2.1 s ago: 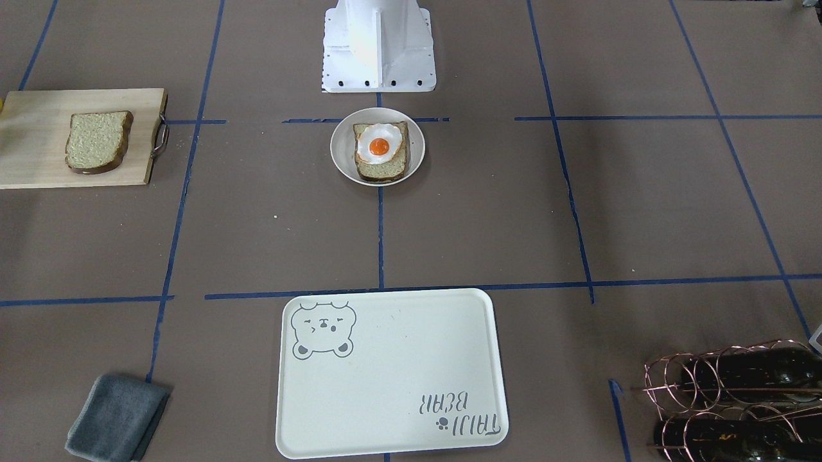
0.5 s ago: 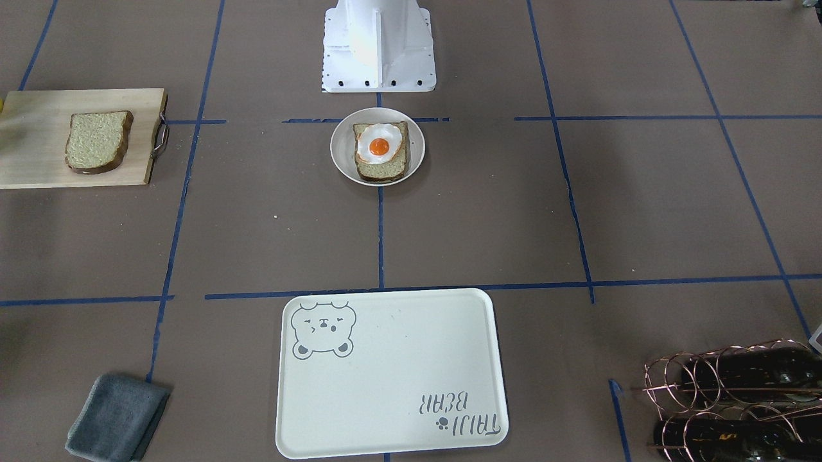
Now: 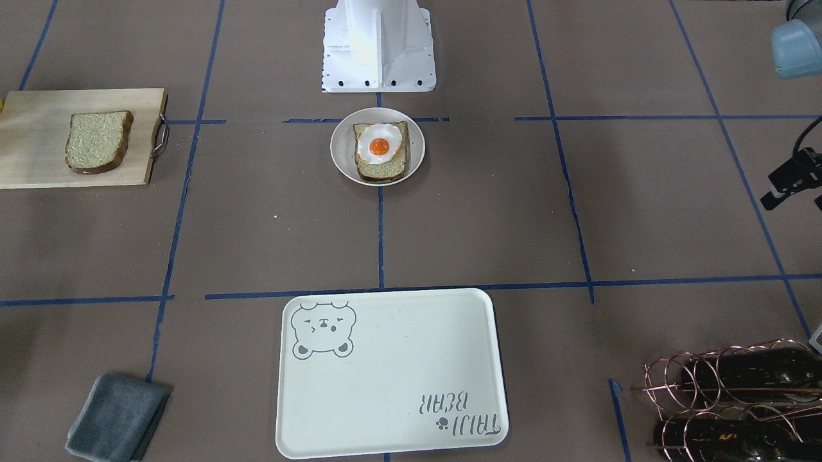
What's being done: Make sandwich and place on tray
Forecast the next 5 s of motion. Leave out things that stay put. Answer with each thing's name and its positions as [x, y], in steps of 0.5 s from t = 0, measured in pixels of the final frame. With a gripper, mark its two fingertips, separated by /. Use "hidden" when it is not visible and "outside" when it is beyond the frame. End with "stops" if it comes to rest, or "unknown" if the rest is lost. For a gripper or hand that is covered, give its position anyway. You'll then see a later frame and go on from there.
plain bread slice: [99, 141] [99, 141] [99, 141] [99, 141] [99, 141] [99, 141] [99, 141] [101, 141] [104, 140] [137, 144] [200, 151]
robot's left gripper: [819, 207]/[769, 205] [763, 198]/[716, 196] [750, 197]/[703, 195] [742, 198]/[696, 196] [742, 198]/[695, 196] [742, 198]/[695, 196] [742, 197]/[695, 195] [742, 197]/[694, 195] [742, 198]/[695, 195] [742, 198]/[695, 196] [716, 198]/[669, 194]
robot's right gripper: outside [60, 152]/[16, 154] [72, 149]/[28, 152] [83, 151]/[40, 155] [85, 142]/[46, 146] [85, 138]/[52, 141] [89, 138]/[59, 141] [80, 140]/[73, 141] [85, 139]/[81, 139] [92, 132]/[89, 133] [145, 145]/[142, 146]

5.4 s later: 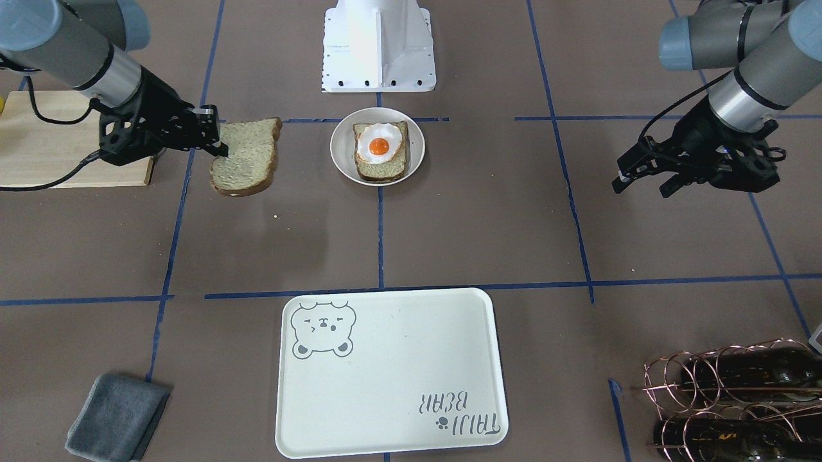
plain bread slice: [245, 157] [337, 141] [373, 142] [379, 145] [379, 148] [379, 149] stops
robot's left gripper: [662, 195]/[618, 190] [620, 190]/[578, 186] [612, 189]/[570, 186] [610, 190]/[568, 186] [600, 191]/[559, 187] [546, 182]/[505, 180] [474, 155]/[437, 155] [439, 149]/[418, 149] [432, 146]/[414, 146] [422, 142]/[408, 142] [417, 143]/[415, 143]
robot's right gripper: [222, 154]/[219, 154] [320, 138]/[317, 139] [356, 140]/[353, 141] [363, 144]/[360, 145] [361, 146]/[351, 148] [354, 146]/[314, 153] [309, 166]/[259, 171] [264, 166]/[210, 173] [259, 164]/[204, 171] stops

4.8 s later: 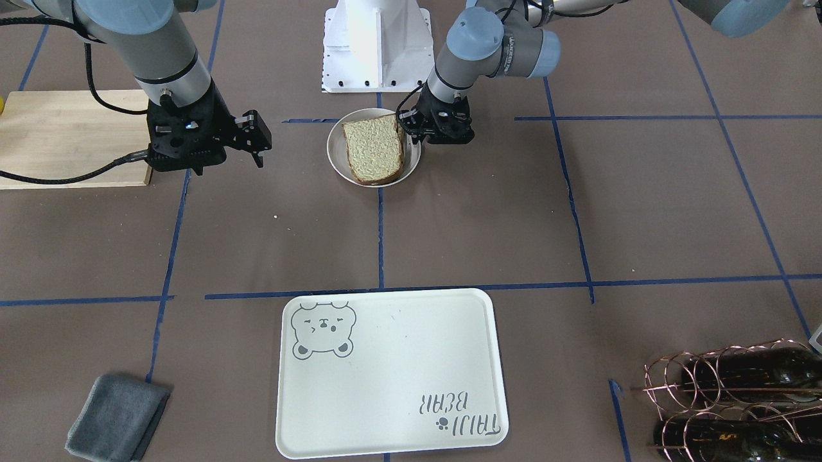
plain bread slice: [374, 149] [371, 155] [369, 162] [372, 188] [390, 269] [404, 339] [409, 375] [407, 382] stops
round white plate: [374, 148] [371, 153] [368, 158] [370, 182] [385, 263] [397, 333] [400, 371] stops
bread slice with egg: [376, 153] [374, 158] [372, 164] [373, 188] [388, 267] [398, 334] [401, 370] stops
fried egg: hidden hidden hidden hidden hidden [395, 327] [398, 363] stops
robot's left gripper: [416, 142]/[414, 142] [415, 143]/[414, 143] [408, 138]/[407, 138] [411, 160]/[409, 160] [419, 231]/[417, 232] [424, 288]/[423, 289] [418, 321]/[418, 322] [425, 314]/[419, 322] [472, 260]/[448, 285] [550, 212]/[516, 221] [664, 209]/[616, 210]
robot's right gripper: [258, 164]/[203, 171] [247, 164]/[192, 171] [210, 159]/[153, 166] [148, 155]/[88, 165] [41, 167]/outside outside outside outside outside outside outside

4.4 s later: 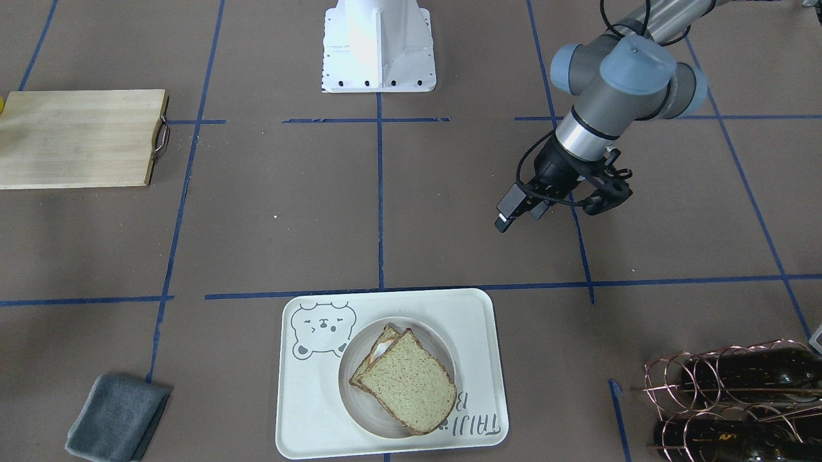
robot's left gripper: [532, 219]/[500, 230] [636, 208]/[591, 211] [765, 212]/[711, 208] outside/[813, 187] outside stops

